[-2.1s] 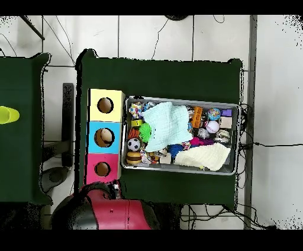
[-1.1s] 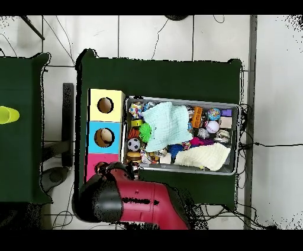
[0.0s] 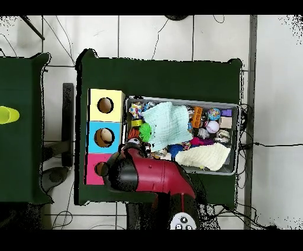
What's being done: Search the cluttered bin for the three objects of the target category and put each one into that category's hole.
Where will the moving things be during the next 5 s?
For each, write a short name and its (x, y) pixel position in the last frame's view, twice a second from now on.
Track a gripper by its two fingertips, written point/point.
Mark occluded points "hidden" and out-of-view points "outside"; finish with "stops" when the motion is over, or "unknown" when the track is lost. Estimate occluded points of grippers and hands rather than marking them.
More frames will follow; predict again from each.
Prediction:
gripper: (136, 143)/(146, 142) (137, 134)/(147, 133) (137, 132)/(147, 132) (139, 131)/(148, 130) (139, 128)/(148, 128) (138, 128)/(147, 128) (137, 132)/(146, 131) (136, 135)/(144, 135) (133, 136)/(142, 136) (134, 134)/(142, 134) (134, 129)/(142, 129)

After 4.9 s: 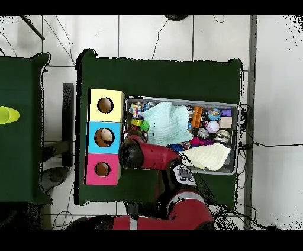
gripper: (134, 129)/(142, 129) (134, 124)/(143, 124) (134, 124)/(143, 124) (137, 123)/(143, 124) (140, 124)/(141, 124) (134, 127)/(134, 127) (134, 127)/(134, 127) (134, 127)/(134, 127) (123, 131)/(133, 131) stops

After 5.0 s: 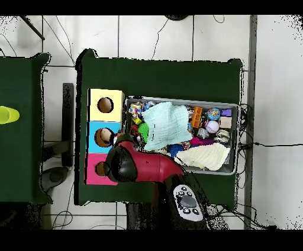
gripper: (124, 130)/(134, 130) (126, 127)/(135, 126) (128, 127)/(138, 126) (133, 134)/(142, 134) (135, 139)/(144, 138) (134, 139)/(143, 138) (133, 137)/(141, 137) (132, 133)/(140, 133) (130, 129)/(138, 129) (130, 125)/(138, 125) (130, 124)/(138, 124)

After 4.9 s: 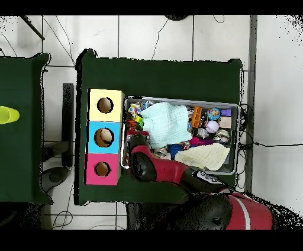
small orange basketball: (132, 125) (132, 125) (132, 125) (131, 125) (130, 124) (130, 123) (130, 118) (132, 112) (134, 108) (135, 112) (134, 109)
gripper: (130, 124)/(138, 124) (130, 124)/(138, 124) (130, 124)/(139, 124) (130, 124)/(135, 124) (133, 123)/(133, 123) (134, 122)/(134, 122) (133, 118)/(133, 118) (134, 112)/(134, 112) (136, 107)/(136, 107) (139, 114)/(139, 114) (130, 125)/(130, 125)

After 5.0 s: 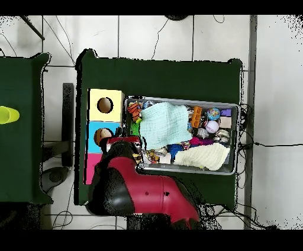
gripper: (127, 127)/(127, 127) (121, 135)/(121, 135) (131, 133)/(131, 133) (134, 127)/(134, 127) (128, 117)/(139, 117) (130, 107)/(140, 107) (135, 104)/(145, 104) (140, 111)/(149, 111) (138, 114)/(147, 114) (131, 116)/(140, 115) (127, 115)/(136, 114)

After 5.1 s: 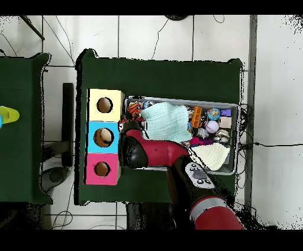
gripper: (127, 115)/(136, 114) (127, 116)/(136, 115) (127, 116)/(136, 114) (129, 107)/(138, 106) (130, 97)/(140, 95) (136, 99)/(145, 97) (148, 102)/(158, 101) (149, 102)/(158, 101) (146, 107)/(156, 105) (141, 118)/(150, 116) (136, 127)/(145, 125)

